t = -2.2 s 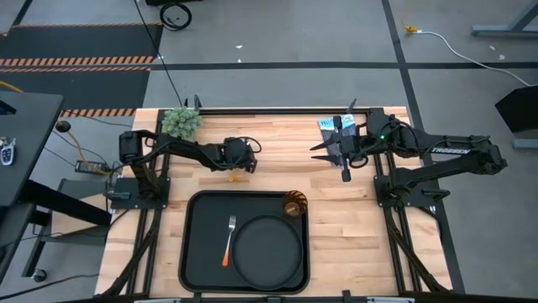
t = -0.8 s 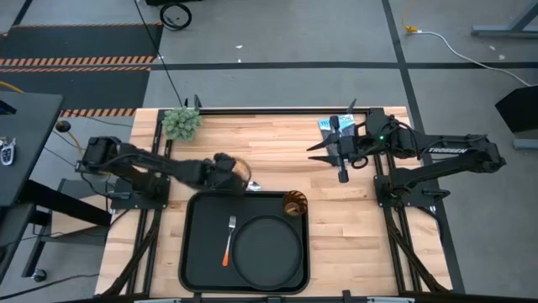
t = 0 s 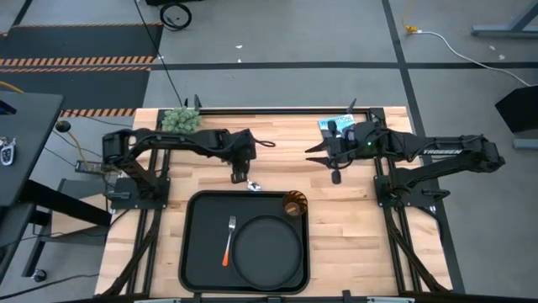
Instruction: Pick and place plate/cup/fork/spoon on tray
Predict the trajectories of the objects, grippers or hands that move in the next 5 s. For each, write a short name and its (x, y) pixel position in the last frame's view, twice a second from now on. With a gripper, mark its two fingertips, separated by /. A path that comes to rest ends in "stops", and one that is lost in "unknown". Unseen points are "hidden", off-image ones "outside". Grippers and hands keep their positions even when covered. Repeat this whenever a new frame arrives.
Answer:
spoon with orange handle: (241, 175) (241, 175) (241, 175) (242, 174) (243, 173) (244, 172) (248, 169) (234, 205) (220, 224) (216, 237) (214, 235)
robot's left gripper: (247, 159)/(248, 167) (248, 168)/(247, 176) (247, 170)/(244, 178) (246, 170)/(242, 178) (243, 173)/(242, 176) (241, 172)/(240, 175) (247, 173)/(248, 175) (237, 199)/(240, 201) (219, 223)/(222, 225) (215, 239)/(219, 240) (212, 236)/(216, 237)
robot's right gripper: (306, 159)/(305, 153) (305, 153)/(305, 147) (306, 165)/(306, 158) (306, 167)/(306, 160) (306, 166)/(306, 160) (306, 167)/(306, 160) (307, 162)/(307, 156) (319, 157)/(319, 150) (321, 161)/(320, 154) stops

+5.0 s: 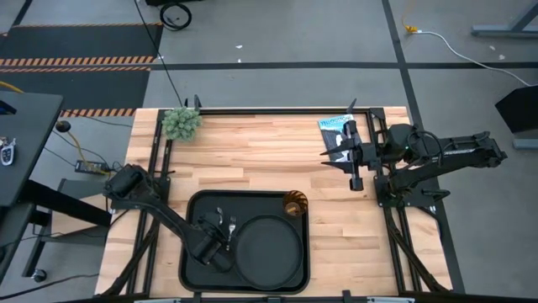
robot's left gripper: (212, 236)/(216, 237) (215, 237)/(220, 238) (214, 236)/(221, 238) (224, 214)/(230, 216) (230, 202)/(235, 206) (225, 207)/(230, 211) (225, 205)/(230, 210) (234, 209)/(239, 214) (232, 210)/(236, 214) (229, 202)/(233, 207) (226, 176)/(229, 180)

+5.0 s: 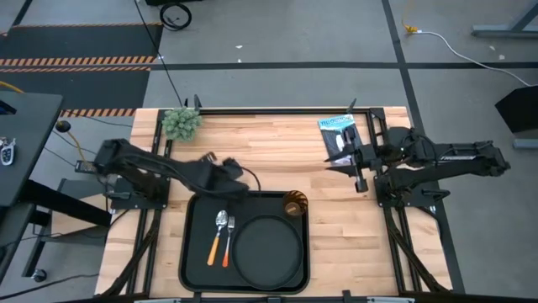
robot's left gripper: (226, 176)/(229, 180) (237, 156)/(237, 156) (236, 143)/(236, 143) (230, 147)/(230, 147) (226, 142)/(227, 143) (226, 142)/(227, 143) (223, 162)/(223, 163) (215, 184)/(215, 185) stops
robot's right gripper: (325, 168)/(323, 162) (336, 173)/(335, 167) stops

